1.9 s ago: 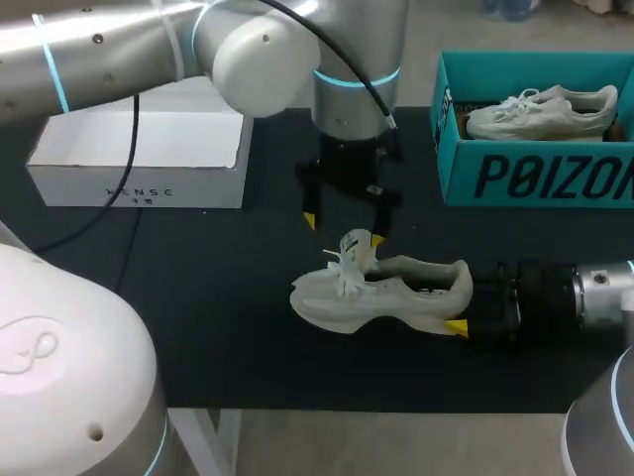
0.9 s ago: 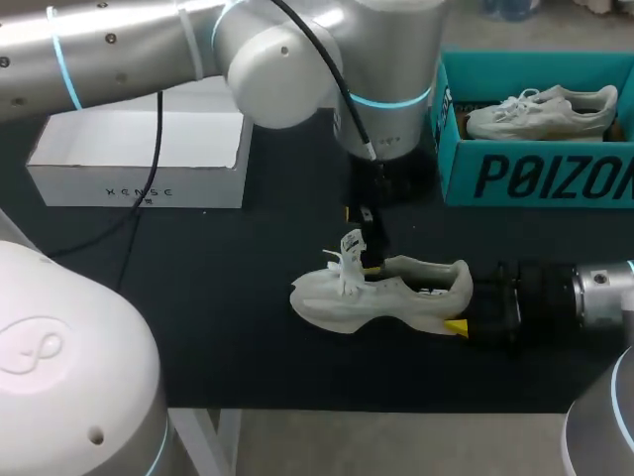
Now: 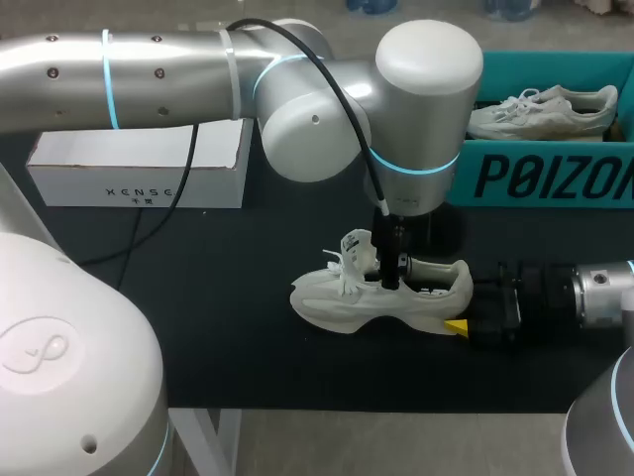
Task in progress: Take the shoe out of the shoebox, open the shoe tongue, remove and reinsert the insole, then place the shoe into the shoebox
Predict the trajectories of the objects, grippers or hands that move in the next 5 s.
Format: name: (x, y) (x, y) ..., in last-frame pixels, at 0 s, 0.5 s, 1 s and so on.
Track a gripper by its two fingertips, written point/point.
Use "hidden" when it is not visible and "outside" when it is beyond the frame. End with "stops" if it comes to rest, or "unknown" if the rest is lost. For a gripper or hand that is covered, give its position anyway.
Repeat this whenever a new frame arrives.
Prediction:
left gripper: (364, 281)/(360, 240) (362, 283)/(362, 244) (360, 286)/(365, 249) (359, 289)/(368, 252) (361, 290)/(369, 255) (362, 288)/(369, 255) (363, 286)/(369, 256) (364, 284)/(369, 256) (366, 280)/(369, 265) (379, 280)/(381, 272) (388, 282)/(390, 274)

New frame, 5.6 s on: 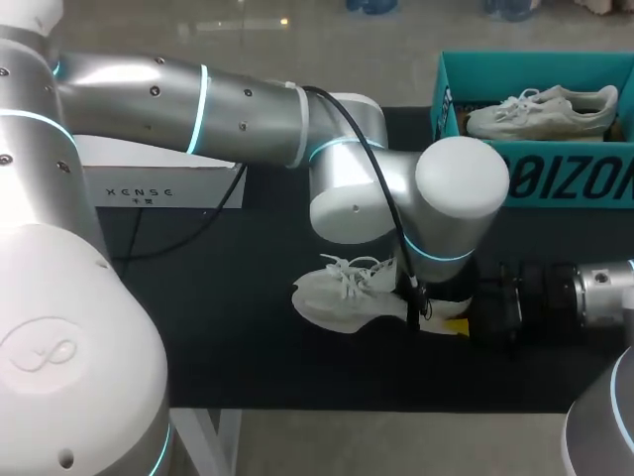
left gripper: (399, 286)/(400, 278) (403, 287)/(404, 279) (405, 287)/(406, 279) (404, 285)/(405, 276) (400, 288)/(402, 277) (395, 293)/(398, 278) (390, 297)/(395, 278) (391, 299)/(395, 280) (397, 298)/(400, 283) (405, 293)/(406, 284) (408, 291)/(409, 284)

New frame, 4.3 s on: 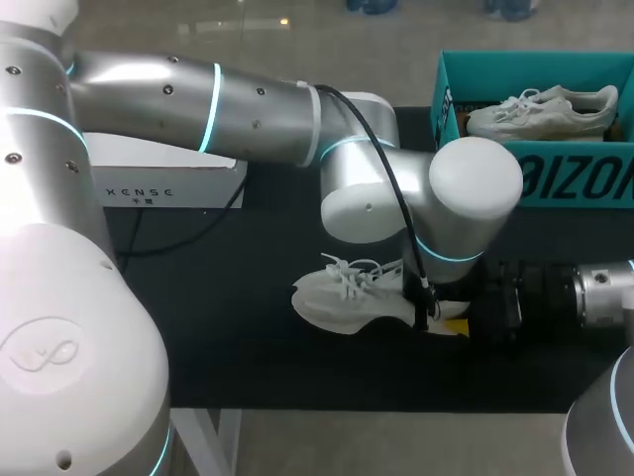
blue insole: hidden hidden (386, 295) (390, 293) (395, 292) (409, 295) (436, 289) (457, 237) (444, 180) (424, 156) (403, 126)
left gripper: (403, 295)/(405, 284) (407, 292)/(408, 285) (410, 290)/(411, 283) (414, 290)/(415, 283) (418, 290)/(419, 283) (432, 294)/(433, 287) (458, 288)/(459, 281) (476, 229)/(476, 222) (458, 164)/(459, 158) (432, 135)/(435, 130) (410, 98)/(413, 93)

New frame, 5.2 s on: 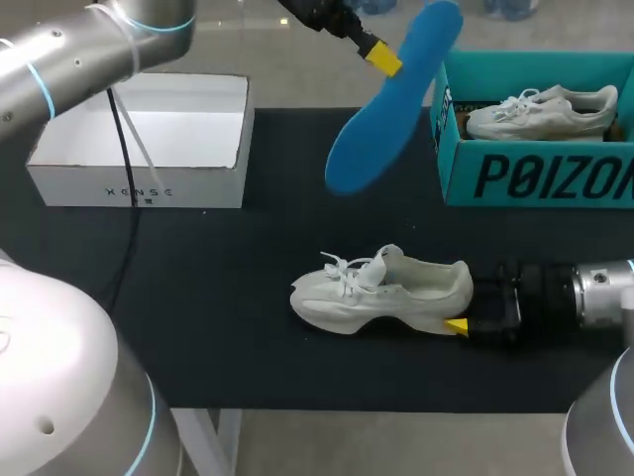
blue insole: (390, 105) (386, 94) (371, 92) (376, 96) (377, 95) (377, 94) (377, 94) (377, 94) (376, 94) (375, 94) (368, 93)
left gripper: (397, 72)/(399, 67) (386, 65)/(388, 60) (366, 65)/(367, 60) (370, 66)/(371, 61) (372, 65)/(373, 60) (372, 65)/(373, 60) (372, 65)/(373, 60) (372, 65)/(373, 60) (372, 65)/(373, 60) (370, 65)/(371, 60) (362, 64)/(363, 59)
right gripper: (444, 322)/(444, 283) (444, 322)/(444, 283) (444, 322)/(444, 283) (444, 322)/(444, 283) (446, 324)/(446, 279) (458, 322)/(457, 274) (475, 311)/(471, 265) (487, 291)/(478, 247) (490, 288)/(479, 243) stops

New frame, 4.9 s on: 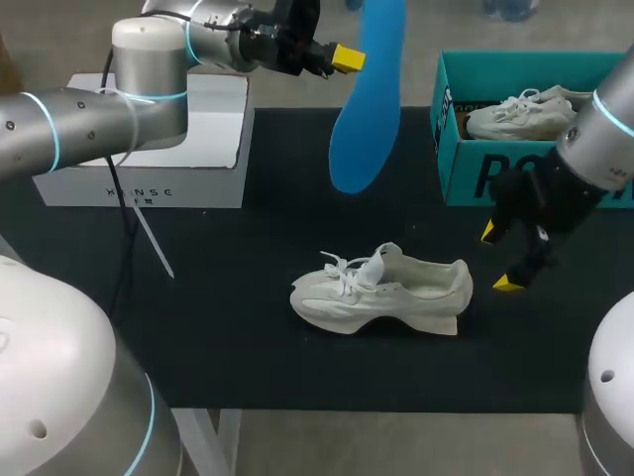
right gripper: (493, 287)/(481, 240) (493, 287)/(481, 240) (489, 282)/(476, 237) (487, 280)/(473, 235) (489, 286)/(477, 241) (490, 289)/(479, 243) (477, 278)/(470, 234) (444, 266)/(444, 224) (432, 275)/(432, 235) (424, 279)/(423, 252) (418, 279)/(419, 268)

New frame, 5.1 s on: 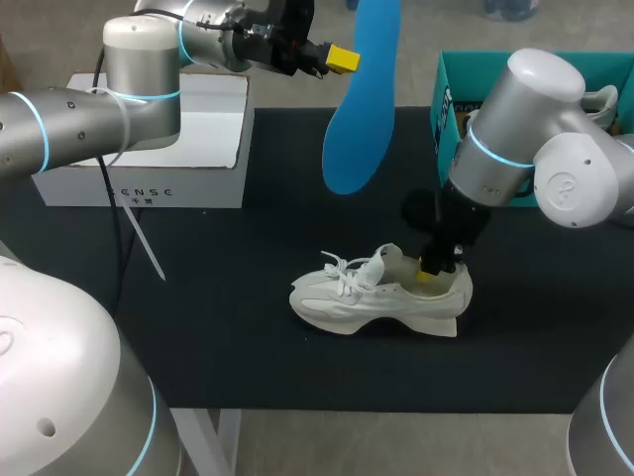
white sneaker: (382, 294) (388, 288) (420, 261) (416, 263) (413, 264) (411, 266) (413, 267) (411, 271) (408, 270) (425, 259) (415, 258)
right gripper: (417, 279)/(419, 272) (419, 267)/(421, 260) (449, 238)/(451, 231) (448, 245)/(450, 238) (447, 251)/(450, 246) (446, 257)/(450, 252) (446, 261)/(452, 256) (440, 270)/(446, 266) (434, 275)/(441, 273) (451, 272)/(458, 271) (441, 270)/(448, 270)

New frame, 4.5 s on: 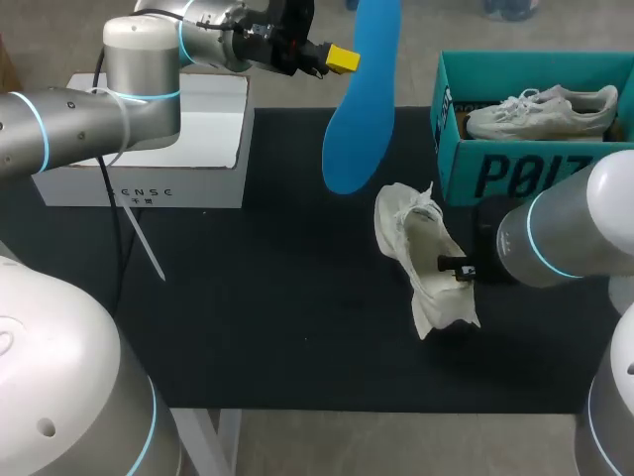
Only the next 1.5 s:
white sneaker: (425, 259) (415, 258) (406, 258) (396, 257)
right gripper: (451, 272)/(458, 271) (441, 270)/(448, 270) (432, 269)/(439, 269) (422, 268)/(429, 268)

